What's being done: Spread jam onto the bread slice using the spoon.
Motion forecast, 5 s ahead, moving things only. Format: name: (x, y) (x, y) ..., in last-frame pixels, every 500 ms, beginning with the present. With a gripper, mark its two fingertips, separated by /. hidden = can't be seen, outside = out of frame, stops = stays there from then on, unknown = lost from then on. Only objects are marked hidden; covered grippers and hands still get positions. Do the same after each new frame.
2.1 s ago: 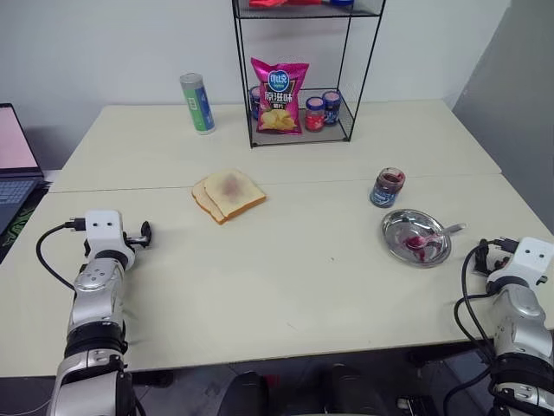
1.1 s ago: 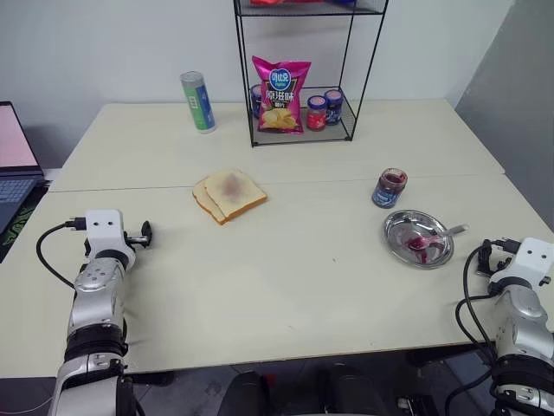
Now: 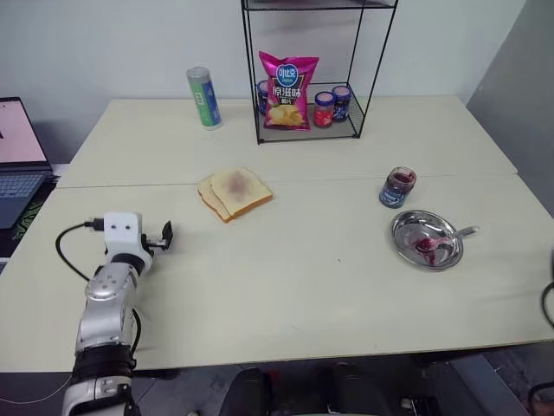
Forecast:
white bread slice: (239, 192) (240, 188) (241, 185) (241, 185) (242, 185) (246, 184) (245, 183) (245, 183) (252, 181) (254, 182) (255, 186)
left gripper: (170, 222)/(131, 219) (214, 205)/(182, 192) (249, 204)/(224, 184) (262, 192)/(236, 175) (273, 179)/(247, 168) (253, 176)/(228, 175) (243, 176)/(220, 183) (238, 175)/(225, 187) (250, 179)/(238, 186) (244, 173)/(239, 181) (248, 150)/(245, 164)
right gripper: outside outside (321, 234)/(351, 218) (321, 230)/(351, 215) (331, 228)/(361, 212) (328, 227)/(356, 210) (319, 225)/(347, 209) (306, 222)/(334, 205) (304, 217)/(333, 203) (307, 213)/(336, 201) (313, 210)/(341, 198)

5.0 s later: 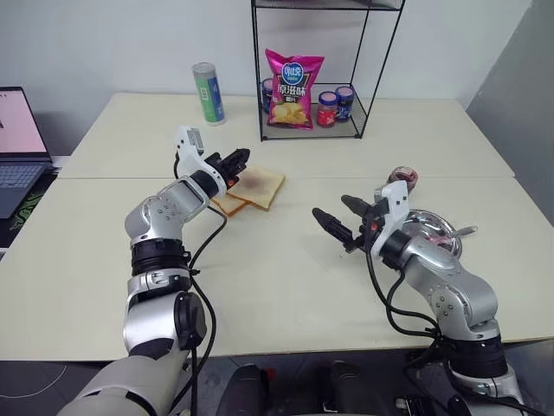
white bread slice: (255, 186) (255, 186) (255, 186) (256, 185) (256, 185) (269, 202) (293, 238) (297, 248) (292, 249) (292, 249) (297, 249)
left gripper: (248, 150)/(245, 164) (257, 170)/(250, 186) (262, 190)/(254, 205) (274, 176)/(264, 199) (274, 188)/(271, 195) (280, 211)/(276, 216) (298, 255)/(293, 257) (299, 267)/(293, 266) (289, 270)/(280, 263) (265, 276)/(250, 259) (250, 266)/(234, 238)
right gripper: (313, 210)/(341, 198) (318, 207)/(347, 195) (322, 207)/(351, 196) (323, 205)/(352, 192) (325, 203)/(353, 191) (329, 213)/(357, 198) (332, 229)/(358, 212) (325, 230)/(351, 214) (325, 228)/(351, 212) (330, 225)/(357, 211) (348, 213)/(376, 203)

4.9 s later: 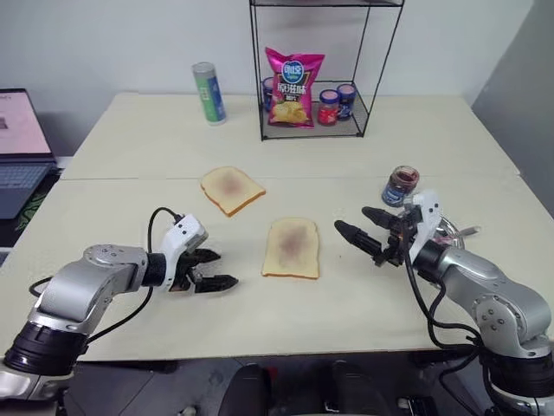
metal spoon: (445, 239) (448, 240) (443, 238) (440, 236) (438, 234) (435, 232) (433, 230) (432, 230) (433, 229) (432, 228) (430, 195)
round steel plate: (428, 239) (431, 240) (428, 238) (424, 237) (422, 236) (421, 234) stops
left gripper: (239, 281)/(221, 257) (288, 255)/(275, 223) (336, 242)/(327, 204) (326, 231)/(317, 193) (319, 216)/(311, 179) (324, 220)/(315, 182) (329, 224)/(319, 185) (331, 226)/(321, 187) (330, 226)/(319, 188) (331, 226)/(319, 187) (336, 213)/(321, 176)
right gripper: (335, 223)/(362, 209) (401, 216)/(416, 216) (467, 220)/(466, 232) (454, 216)/(454, 233) (440, 213)/(441, 237) (449, 209)/(451, 234) (459, 204)/(461, 232) (454, 196)/(457, 225) (443, 194)/(450, 221) (451, 205)/(452, 215) (454, 163)/(454, 173)

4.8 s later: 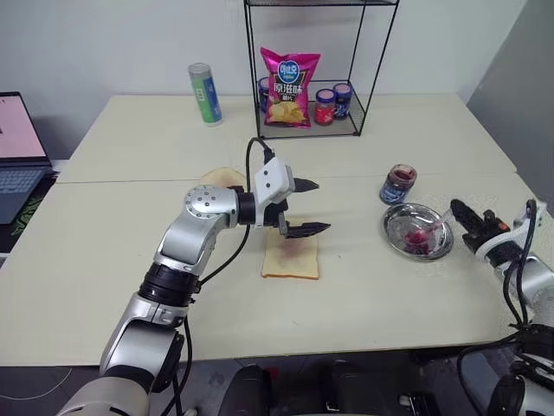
metal spoon: (430, 228) (430, 145) (418, 158) (414, 164) (415, 166) (416, 166) (417, 165) (420, 166) (425, 162) (429, 159) (435, 159)
left gripper: (331, 225)/(319, 185) (344, 195)/(323, 162) stops
right gripper: (453, 201)/(454, 210) (456, 105)/(454, 117) (433, 125)/(432, 136) (426, 136)/(425, 146) (430, 140)/(429, 150) (435, 142)/(433, 151) (440, 143)/(437, 152) (445, 144)/(442, 153) (451, 139)/(448, 148) (458, 134)/(455, 144) (468, 137)/(464, 146)

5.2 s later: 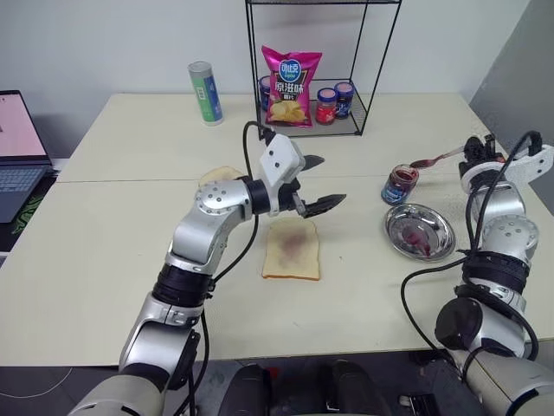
metal spoon: (438, 159) (431, 133) (376, 161) (321, 188) (297, 207) (294, 209) (299, 217) (298, 226) (297, 234) (297, 236) (292, 232)
left gripper: (346, 195)/(325, 159) (334, 192)/(315, 155) (303, 229)/(283, 193) (271, 265)/(252, 231) (259, 279)/(238, 247) (262, 273)/(242, 240) (264, 273)/(244, 239) (265, 273)/(245, 239) stops
right gripper: (473, 139)/(468, 147) (469, 115)/(465, 124) (400, 133)/(398, 143) (330, 151)/(331, 161) (295, 167)/(299, 176) (296, 172)/(299, 181) (310, 183)/(312, 192) (311, 193)/(312, 202) (311, 203)/(313, 212) (312, 206)/(314, 215) (306, 201)/(308, 209)

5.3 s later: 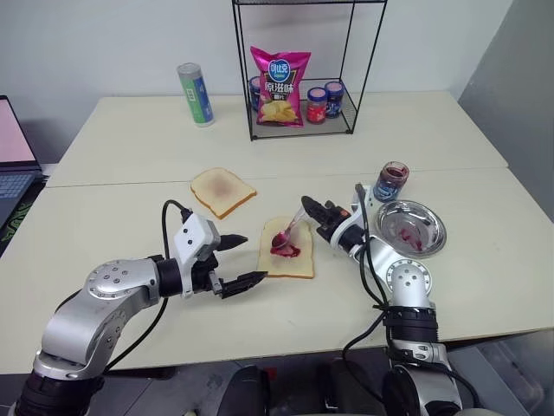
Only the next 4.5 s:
metal spoon: (289, 229) (298, 240) (308, 243) (304, 219) (298, 224) (306, 230) (315, 238) (316, 239) (296, 237) (290, 244)
right gripper: (303, 198)/(305, 206) (313, 210)/(315, 219) (324, 215)/(326, 223) (320, 189)/(323, 198) (313, 198)/(316, 206) (323, 208)/(326, 217) (335, 219)/(338, 228) (337, 219)/(340, 228) (317, 217)/(320, 225) (309, 225)/(312, 234)

